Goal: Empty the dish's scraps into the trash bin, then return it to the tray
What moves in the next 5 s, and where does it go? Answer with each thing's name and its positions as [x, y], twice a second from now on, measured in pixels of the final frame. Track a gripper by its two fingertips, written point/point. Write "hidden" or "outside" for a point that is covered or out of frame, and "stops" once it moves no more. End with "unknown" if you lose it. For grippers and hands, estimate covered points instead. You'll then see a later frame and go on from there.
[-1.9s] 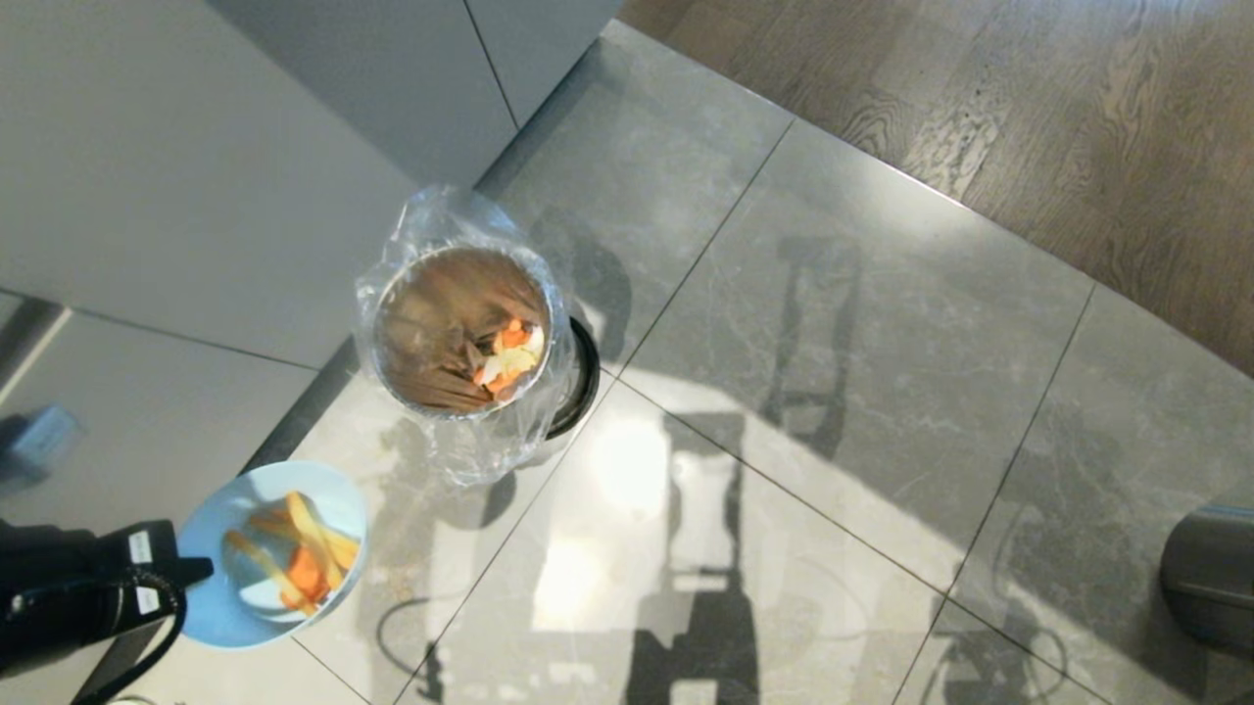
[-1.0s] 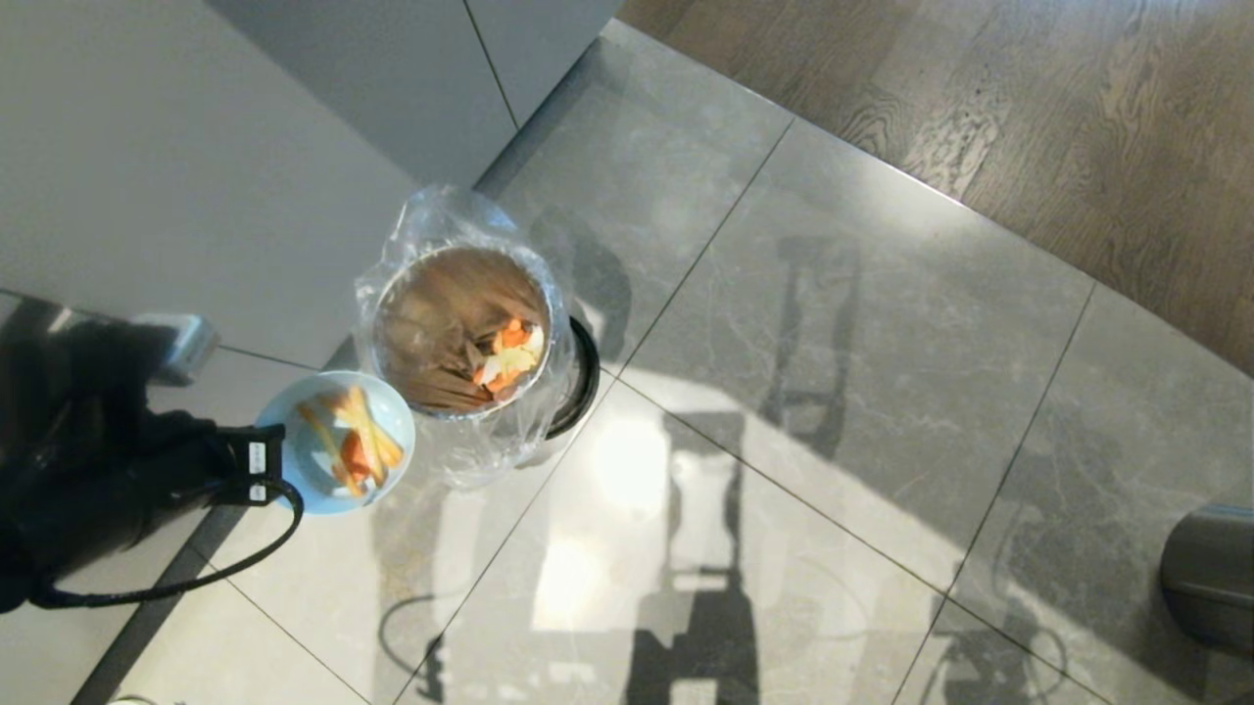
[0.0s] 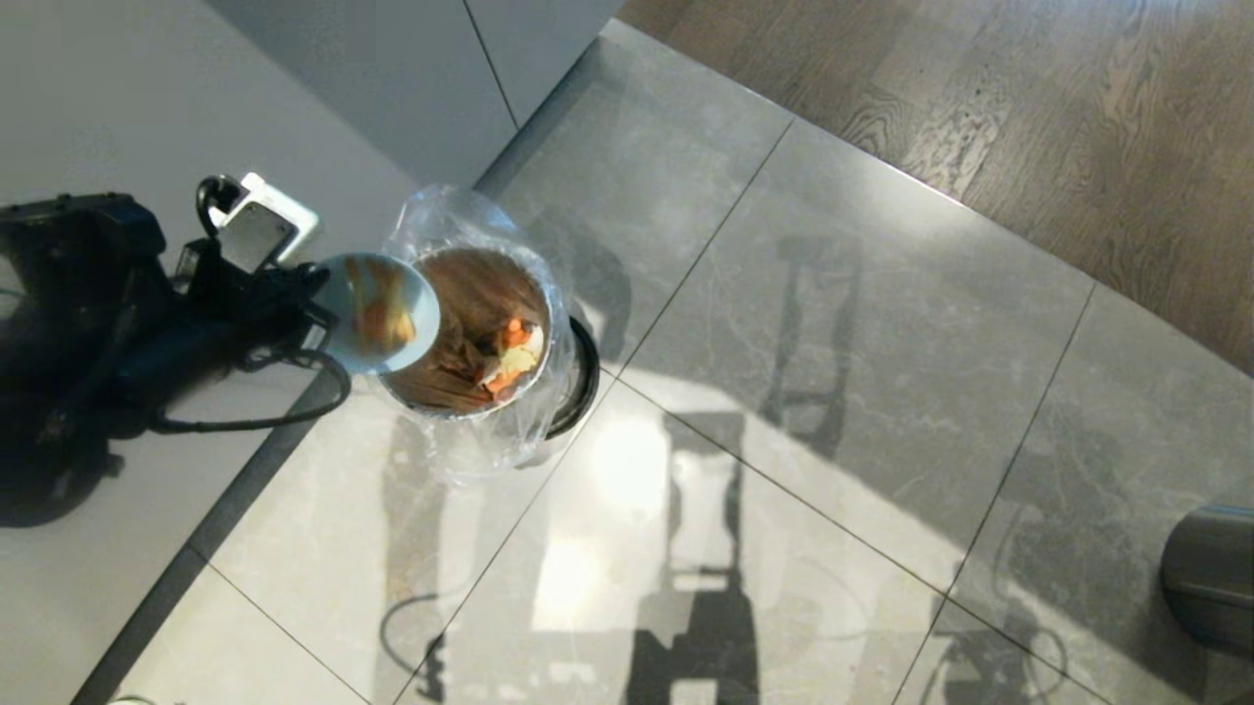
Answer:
light blue bowl: [370, 313] [388, 305] [408, 299] [418, 298] [415, 298] [414, 289] [390, 284] [402, 288] [405, 281] [389, 202] [369, 175]
orange and yellow food scraps: [380, 309] [393, 308] [410, 304] [420, 300] [421, 298] [431, 288] [406, 284] hidden hidden [411, 194] [399, 185]
robot's left gripper: [324, 274]/[327, 275] [366, 261]/[368, 264] [387, 234]/[388, 237] [426, 262]/[427, 265] [436, 252]/[437, 256] [444, 243]/[444, 247] [412, 248]/[411, 252] [422, 244]/[422, 247] [424, 230]/[424, 233] [410, 147]/[411, 151] [416, 128]/[416, 132]

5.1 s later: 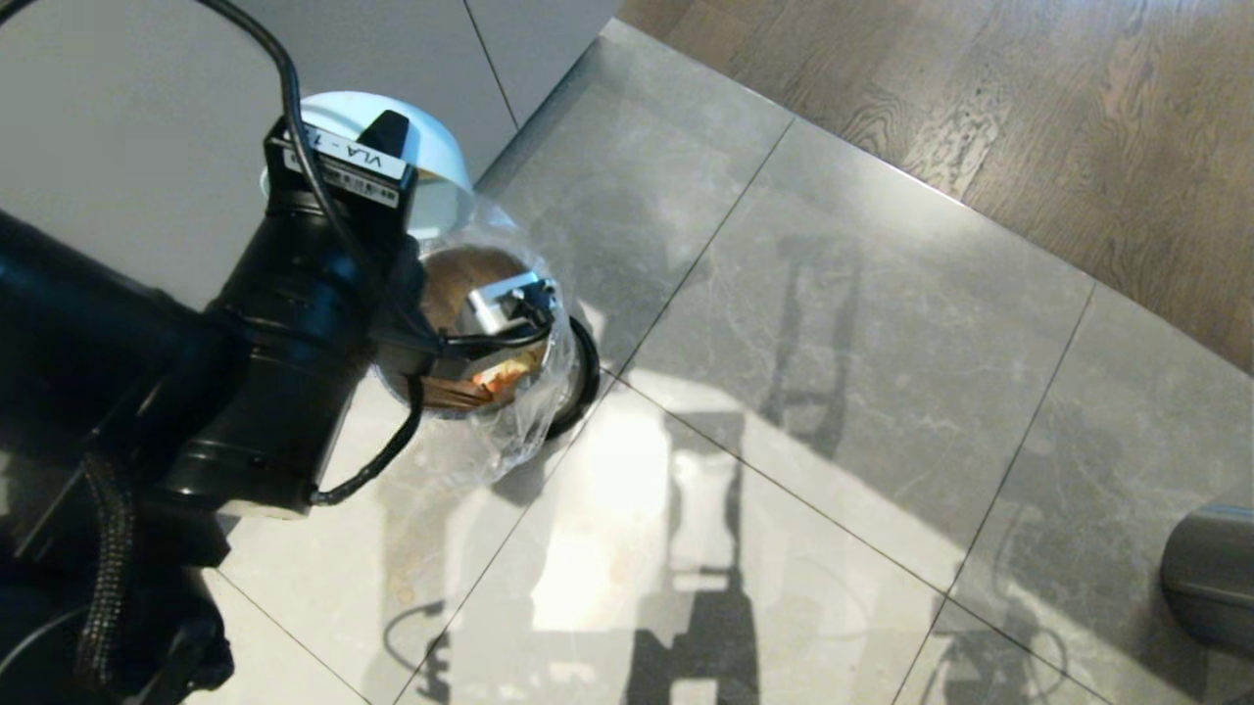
light blue bowl: [366, 172] [327, 114] [299, 87] [280, 105] [282, 215] [347, 338] [319, 365] [298, 407] [282, 460] [266, 512] [234, 579]
orange and yellow food scraps: [398, 184] [382, 193] [458, 292] [508, 351] stops
robot's left gripper: [412, 127]/[412, 131] [368, 77]/[367, 81] [340, 40]/[340, 46] [334, 57]/[333, 62] [322, 165]/[321, 170] [377, 305]/[377, 309] [341, 321]/[341, 325] [308, 354]/[309, 358] [265, 377]/[268, 381] [227, 450]/[231, 454] [167, 508]/[172, 510]

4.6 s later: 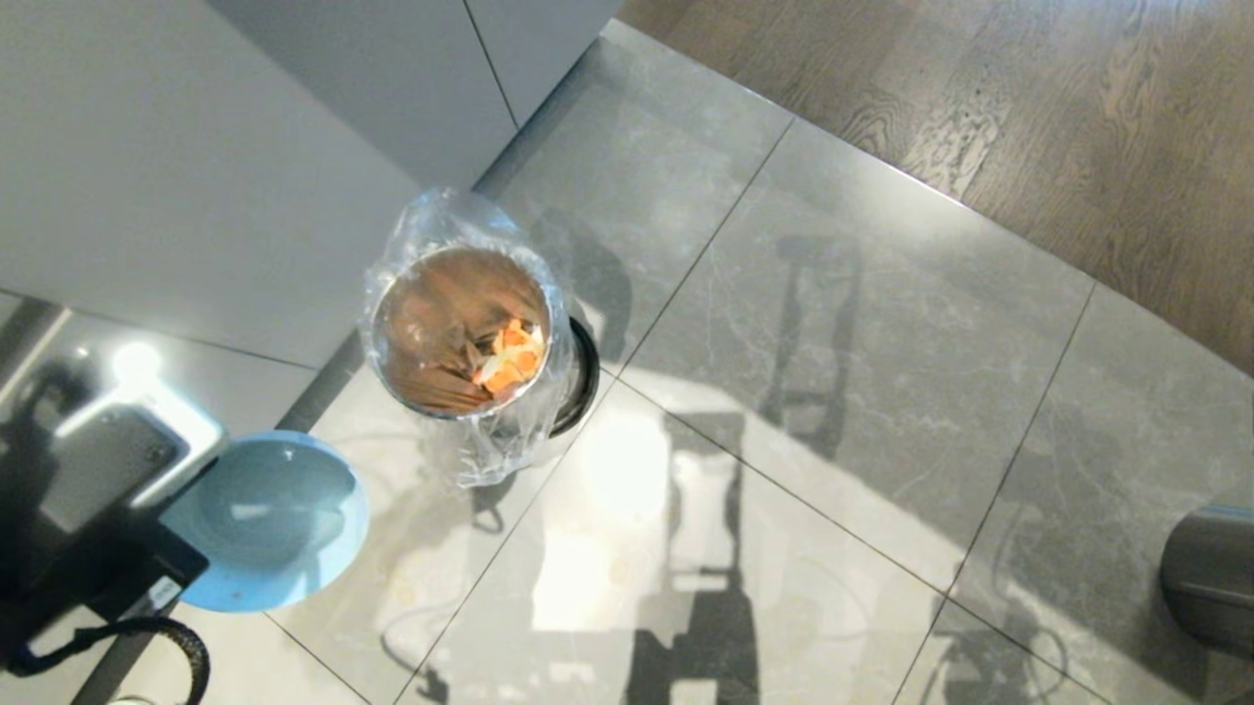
light blue bowl: [263, 523] [227, 592] [192, 662] [196, 676] [200, 690] [220, 699] [186, 697] stops
robot's left gripper: [209, 455]/[214, 459] [166, 535]/[171, 537] [112, 638]/[117, 639] outside outside outside outside stops

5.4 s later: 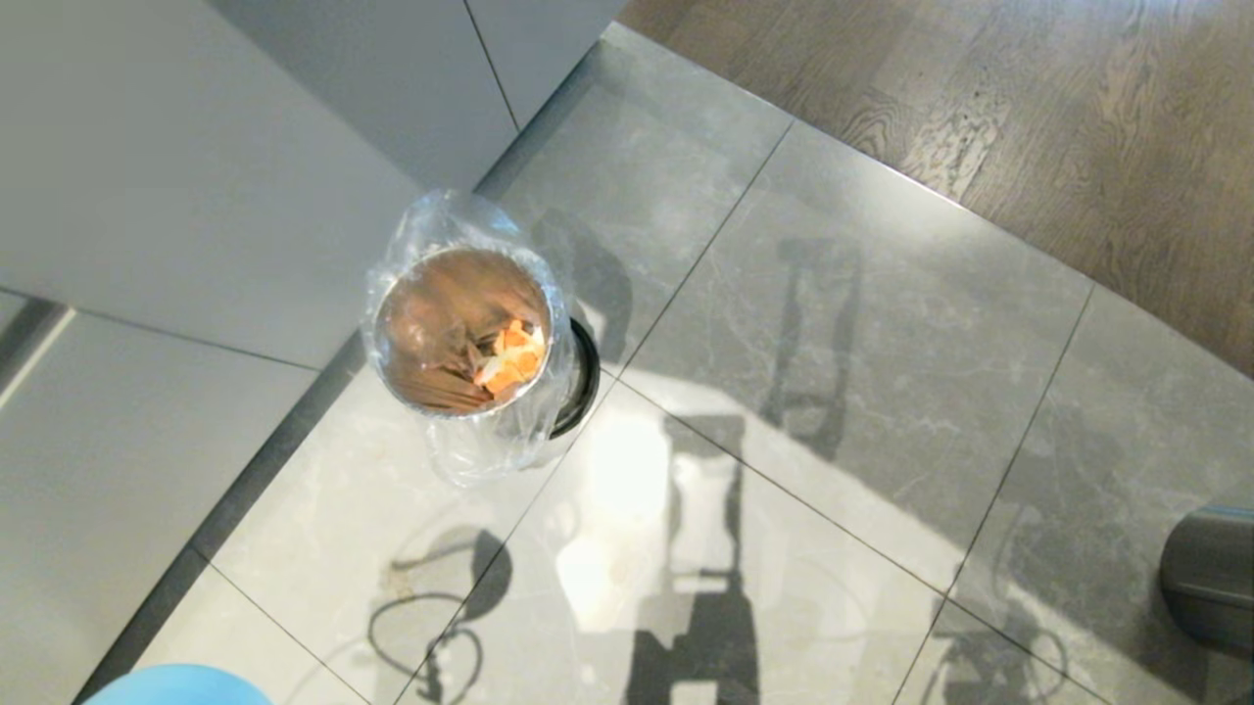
orange and yellow food scraps: [511, 352] [517, 371] [524, 395] [531, 421] [537, 446] [541, 470] [544, 498] [547, 517] [548, 523] stops

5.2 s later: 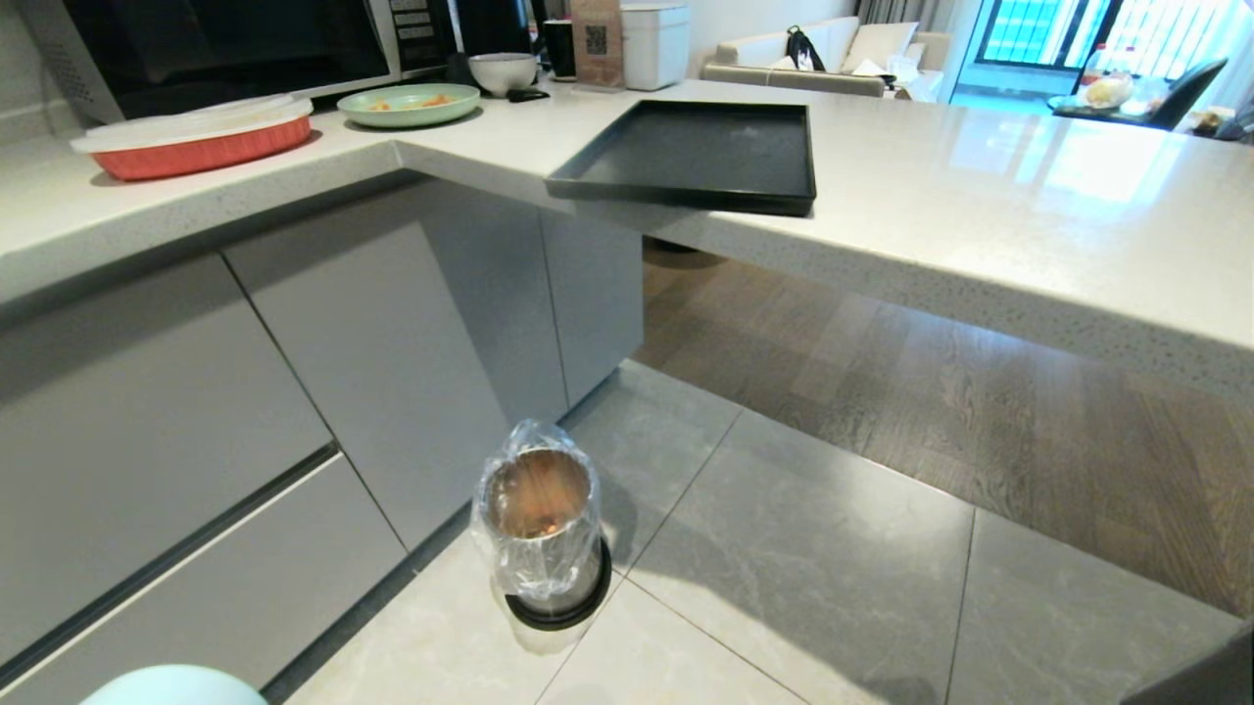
orange and yellow food scraps: [549, 529] [549, 529] [549, 529] [549, 529] [549, 529] [578, 531] [609, 533] [615, 533] [603, 536] [582, 541] hidden

